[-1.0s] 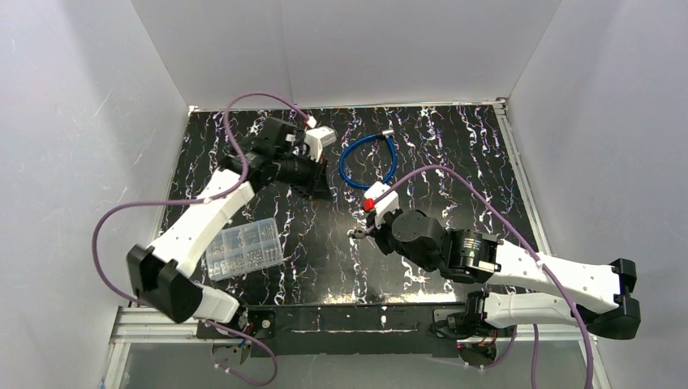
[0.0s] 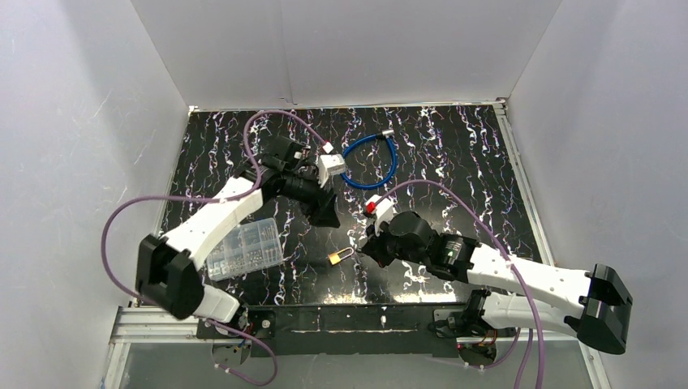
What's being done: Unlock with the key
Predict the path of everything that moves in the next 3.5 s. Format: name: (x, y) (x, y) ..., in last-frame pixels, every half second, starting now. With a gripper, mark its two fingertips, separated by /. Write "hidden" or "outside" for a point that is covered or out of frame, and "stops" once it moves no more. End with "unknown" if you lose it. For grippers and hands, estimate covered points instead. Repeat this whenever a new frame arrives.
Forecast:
left gripper: (332, 227)/(340, 225) (337, 235)/(344, 232) (343, 244)/(349, 240) (346, 239)/(351, 234) (345, 233)/(350, 229) (341, 233)/(346, 229) (339, 228)/(344, 225) (339, 227)/(344, 224)
right gripper: (360, 246)/(363, 251) (355, 237)/(358, 242) (350, 228)/(353, 232) (350, 228)/(353, 232) (367, 207)/(363, 217) (355, 207)/(349, 227) (348, 214)/(346, 226) (344, 219)/(346, 224)

